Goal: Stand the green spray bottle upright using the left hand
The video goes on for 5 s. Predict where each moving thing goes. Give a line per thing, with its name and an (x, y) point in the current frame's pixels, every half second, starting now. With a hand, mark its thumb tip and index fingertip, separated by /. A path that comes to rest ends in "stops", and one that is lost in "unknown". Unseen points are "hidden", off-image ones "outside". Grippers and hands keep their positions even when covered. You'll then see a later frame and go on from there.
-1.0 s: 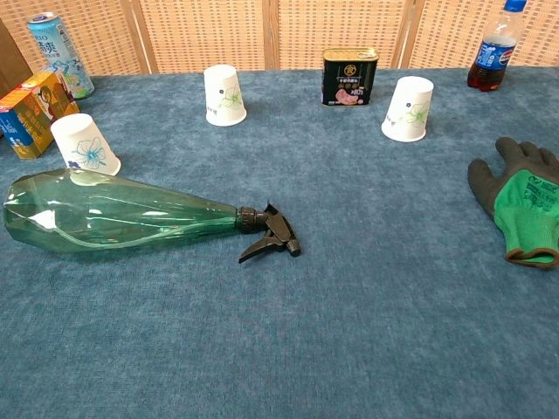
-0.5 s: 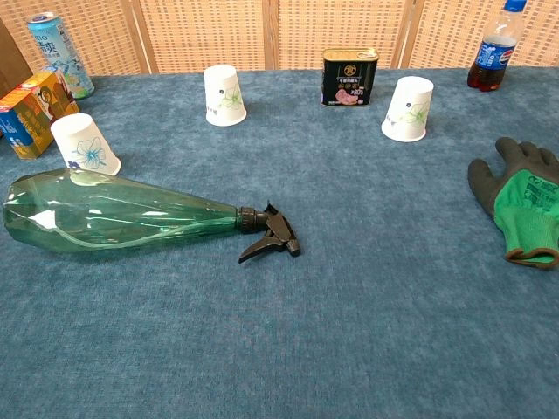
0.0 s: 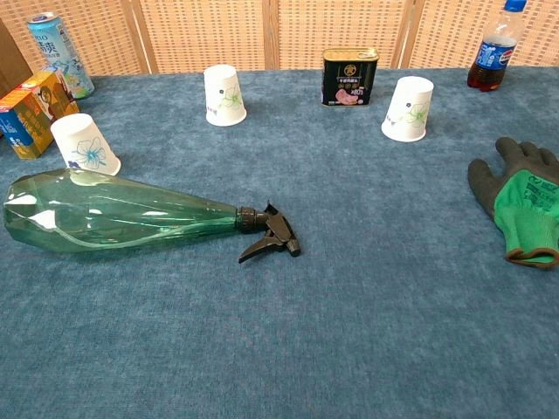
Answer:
green spray bottle: (136, 216) (136, 216) (136, 216) (136, 216) (136, 216) (136, 215) (135, 212) (141, 161) (77, 107) (63, 106) (92, 117)
five-fingered robot hand: outside outside (51, 181)/(115, 112) (154, 224)/(206, 167) (190, 236)/(233, 186) (199, 239)/(234, 196) (204, 226)/(226, 187) (212, 141)/(222, 90) (111, 28)/(107, 0) (60, 17)/(64, 8) (86, 46)/(93, 24)

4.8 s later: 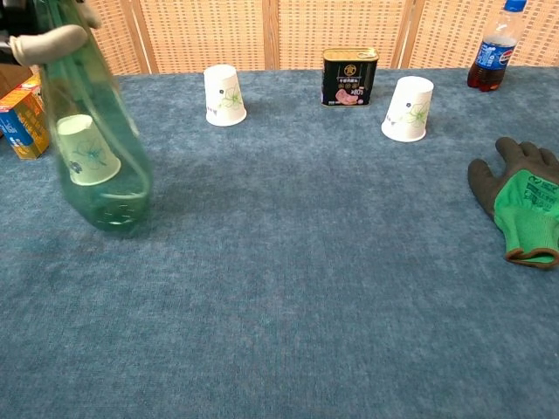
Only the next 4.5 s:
green spray bottle: (88, 113) (97, 124) (94, 127) (90, 127) stops
five-fingered robot hand: (84, 35)/(96, 21) (89, 62)/(89, 30) (84, 72)/(99, 42) (77, 80)/(98, 39) (71, 78)/(84, 17) (55, 63)/(60, 2) (33, 50)/(28, 0) outside outside outside

